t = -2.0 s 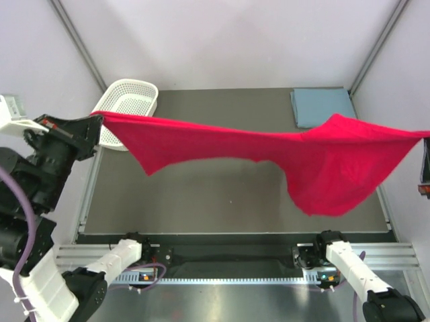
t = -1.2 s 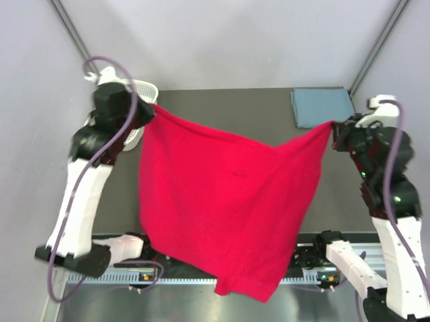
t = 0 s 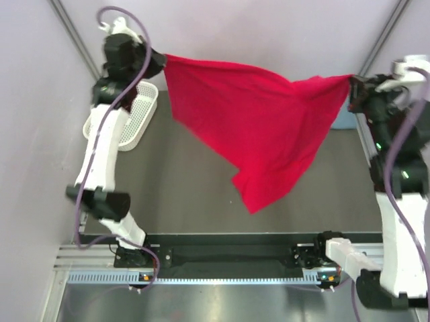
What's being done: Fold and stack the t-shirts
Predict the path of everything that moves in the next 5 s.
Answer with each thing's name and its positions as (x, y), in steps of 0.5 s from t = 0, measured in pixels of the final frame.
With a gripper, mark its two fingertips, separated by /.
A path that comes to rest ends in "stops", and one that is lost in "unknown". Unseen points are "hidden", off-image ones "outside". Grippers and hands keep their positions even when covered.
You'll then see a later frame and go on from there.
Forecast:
red t-shirt: (257, 116) (262, 137) (221, 192) (219, 187) (233, 174) (239, 160) (241, 143) (226, 163) (212, 183) (224, 194) (232, 184)
robot's left gripper: (164, 58)/(164, 58) (68, 75)/(68, 75) (109, 71)/(109, 71) (181, 99)/(181, 99) (193, 95)/(193, 95) (181, 88)/(181, 88) (135, 62)/(135, 62) (46, 75)/(46, 75) (122, 66)/(122, 66) (188, 120)/(188, 120) (197, 102)/(197, 102)
robot's right gripper: (352, 75)/(352, 75) (426, 120)/(426, 120) (365, 113)/(365, 113) (315, 133)/(315, 133) (318, 112)/(318, 112) (330, 101)/(330, 101) (364, 120)/(364, 120) (408, 181)/(408, 181) (350, 133)/(350, 133) (325, 148)/(325, 148) (320, 128)/(320, 128)

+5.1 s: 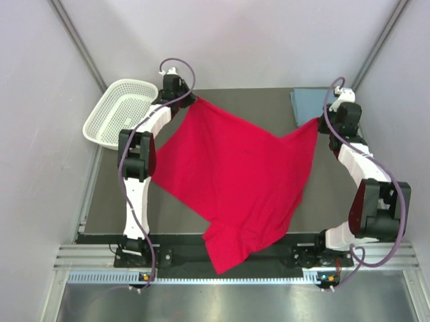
red t-shirt: (232, 180) (233, 178) (231, 180) (226, 186) (225, 189) (224, 190) (225, 190) (226, 189) (226, 189) stops
robot's left gripper: (195, 99)/(195, 99) (192, 102)/(192, 102) (188, 110)/(188, 110) (176, 117)/(176, 117) (174, 124)/(174, 124) (174, 133)/(174, 133) (169, 139)/(175, 135) (174, 119)/(182, 116) (186, 125)/(187, 124) (187, 126)/(188, 125) (181, 120)/(188, 115)
robot's right gripper: (320, 120)/(320, 120) (313, 118)/(313, 118) (296, 131)/(296, 131) (296, 163)/(296, 163) (295, 174)/(295, 174) (292, 187)/(292, 187) (285, 197)/(298, 200) (295, 171)/(307, 178) (300, 169)/(304, 173) (315, 172)/(315, 172) (316, 175)/(316, 175)

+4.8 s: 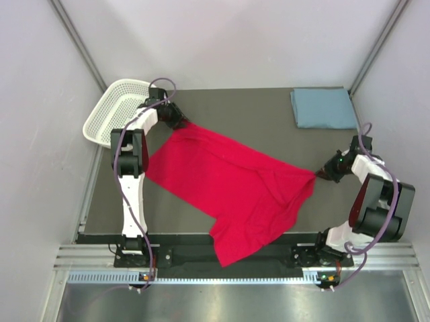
red t-shirt: (229, 188) (229, 188) (229, 188) (233, 170) stops
robot's left gripper: (186, 126)/(189, 123) (178, 118)/(185, 114) (186, 121)/(186, 121) (172, 111)/(173, 111) (164, 119)/(170, 115) (183, 139)/(189, 136) (183, 142)/(188, 139) (183, 142)/(189, 139) (182, 141)/(188, 139) (180, 138)/(185, 136) (182, 135)/(188, 131)
robot's right gripper: (316, 175)/(316, 175) (315, 171)/(315, 171) (312, 168)/(312, 168) (313, 144)/(313, 144) (298, 138)/(311, 142) (267, 146)/(276, 147) (264, 147)/(269, 147) (266, 147)/(272, 147) (265, 148)/(265, 148) (251, 165)/(253, 165) (286, 158)/(294, 163)

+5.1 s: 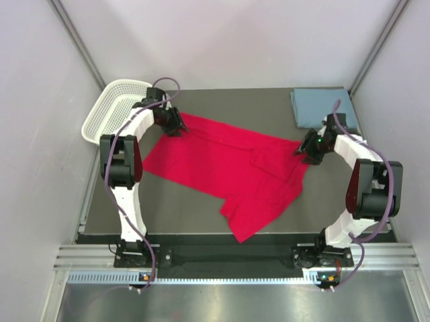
robot's left gripper: (182, 135)/(188, 132) (226, 151)/(234, 148) (248, 167)/(253, 165) (252, 165)/(256, 163) (254, 163)/(254, 163) (255, 163)/(255, 163) (256, 161)/(256, 161) (251, 166)/(252, 166) (245, 161)/(251, 160) (239, 154)/(244, 153) (238, 155)/(243, 154)
robot's right gripper: (293, 155)/(301, 161) (299, 149)/(306, 156) (298, 151)/(305, 157) (299, 152)/(306, 158) (300, 152)/(306, 158) (302, 146)/(308, 153) (303, 145)/(308, 153) (305, 146)/(312, 154) (286, 161)/(291, 164) (281, 179)/(286, 182) (282, 180)/(286, 182)

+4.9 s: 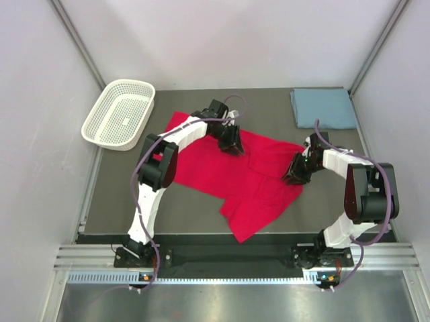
robot's left gripper: (238, 155)/(244, 154) (236, 153)/(240, 152) (232, 151)/(237, 149) (230, 149)/(235, 148) (228, 149)/(232, 147) (226, 149)/(230, 147) (199, 123)/(203, 121) (192, 116)/(196, 114) (182, 116)/(185, 114) (179, 116)/(182, 115) (178, 116)/(185, 112)
robot's right gripper: (282, 180)/(287, 183) (284, 178)/(285, 178) (284, 176)/(286, 177) (285, 179)/(285, 179) (283, 182)/(283, 182) (280, 186)/(284, 189) (306, 146)/(312, 153) (306, 147)/(311, 152) (306, 148)/(310, 152) (313, 152)/(313, 152) (315, 146)/(319, 150)

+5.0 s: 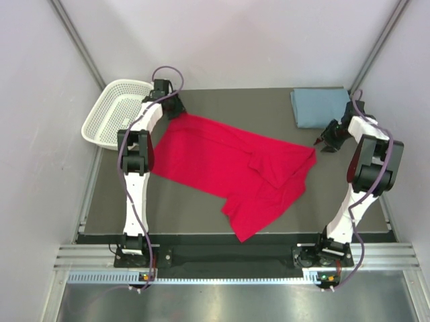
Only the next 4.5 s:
robot's left gripper: (179, 116)/(186, 112) (176, 120)/(183, 117) (172, 128)/(179, 125) (166, 131)/(174, 128) (168, 130)/(173, 128) (165, 132)/(173, 128) (164, 142)/(169, 139) (158, 158)/(164, 155) (153, 166)/(159, 162) (153, 170)/(159, 165)
robot's right gripper: (314, 145)/(321, 151) (284, 142)/(292, 144) (265, 166)/(274, 167) (269, 178)/(278, 179) (269, 179)/(278, 181) (250, 195)/(262, 189) (242, 234)/(249, 225) (241, 238)/(247, 230) (243, 233)/(245, 230) (246, 230)/(246, 230)

